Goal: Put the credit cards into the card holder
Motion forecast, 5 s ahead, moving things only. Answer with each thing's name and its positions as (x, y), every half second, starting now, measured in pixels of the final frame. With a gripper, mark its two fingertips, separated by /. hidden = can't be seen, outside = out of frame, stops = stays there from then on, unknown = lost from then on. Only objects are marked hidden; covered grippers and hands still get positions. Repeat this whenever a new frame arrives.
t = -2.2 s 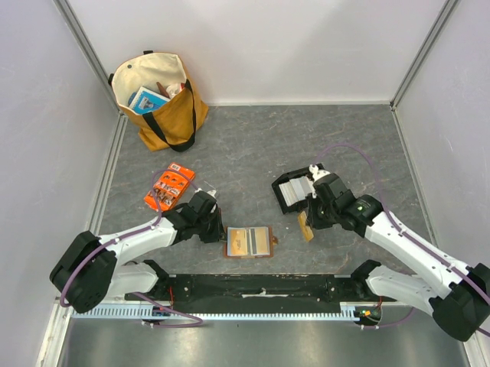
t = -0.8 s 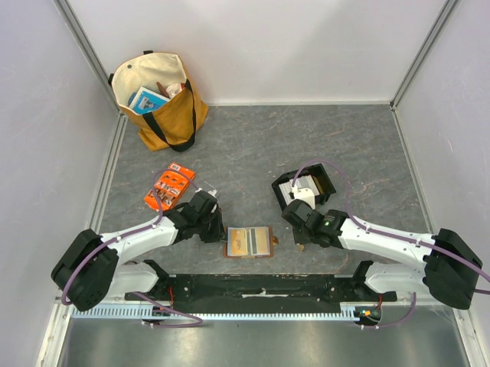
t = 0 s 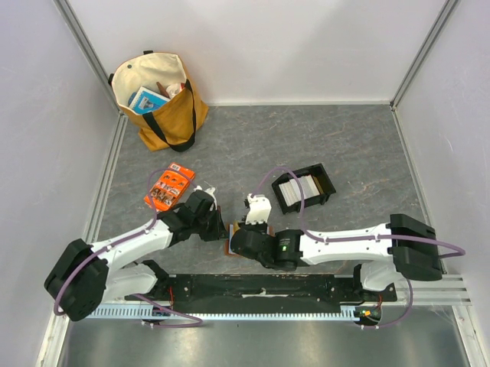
gold credit card: (240, 232) (237, 232) hidden hidden hidden hidden hidden hidden (250, 236) (251, 240) (249, 242)
robot's right gripper: (239, 232)/(239, 232) (234, 229)/(234, 229) (233, 230)/(233, 230) (233, 230)/(233, 230) (231, 231)/(231, 231) (236, 231)/(236, 231) (247, 230)/(247, 230) (265, 226)/(265, 226) (250, 234)/(250, 234) (252, 239)/(252, 239) (252, 240)/(252, 240)

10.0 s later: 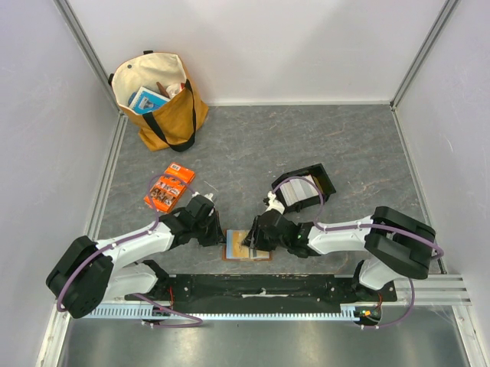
robot's left gripper: (226, 242)/(226, 242) (226, 242)/(226, 242) (226, 242)/(226, 242) (225, 242)/(225, 242) (224, 242)/(224, 242) (224, 241)/(224, 241) (224, 241)/(224, 241) (224, 241)/(224, 241) (224, 242)/(224, 242) (228, 234)/(228, 234) (236, 233)/(236, 233)
robot's right gripper: (243, 243)/(249, 244) (241, 244)/(247, 244) (239, 245)/(243, 245) (239, 245)/(243, 245) (242, 239)/(248, 239) (259, 232)/(271, 232) (260, 240)/(272, 238) (269, 238)/(272, 238) (274, 238)/(274, 238) (276, 239)/(276, 239) (267, 242)/(267, 242)

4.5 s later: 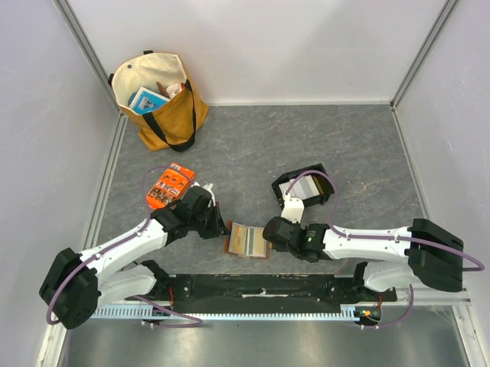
brown leather card holder: (248, 241) (252, 241) (256, 241) (259, 242) (258, 243) (259, 243) stops
robot's left gripper: (229, 233)/(229, 233) (237, 233)/(237, 233) (245, 232)/(247, 232) (249, 236)/(257, 234) (260, 238)/(269, 238) (264, 240)/(272, 239) (251, 228)/(255, 228) (250, 235)/(250, 235) (256, 238)/(256, 238) (257, 241)/(257, 241) (259, 242)/(259, 242)

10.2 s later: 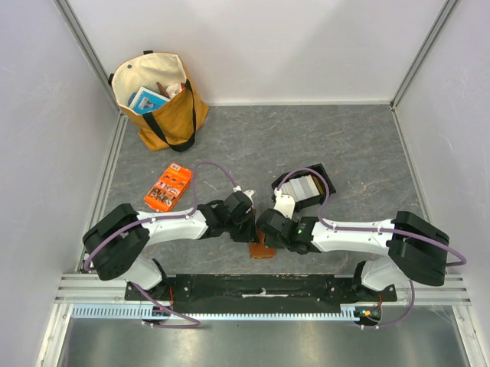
robot's left gripper: (258, 241)/(258, 241) (257, 241)/(257, 241) (256, 241)/(256, 241) (256, 241)/(256, 241) (256, 241)/(256, 241) (256, 241)/(256, 241) (256, 241)/(256, 241) (245, 232)/(251, 233) (228, 226)/(246, 226) (200, 215)/(221, 208) (185, 203)/(205, 194)
robot's right gripper: (266, 240)/(266, 240) (266, 240)/(266, 240) (267, 238)/(267, 238) (265, 238)/(265, 238) (264, 237)/(265, 237) (264, 237)/(265, 237) (263, 237)/(266, 237) (260, 233)/(276, 232) (268, 228)/(292, 228) (295, 203)/(319, 211) (342, 175)/(365, 189)

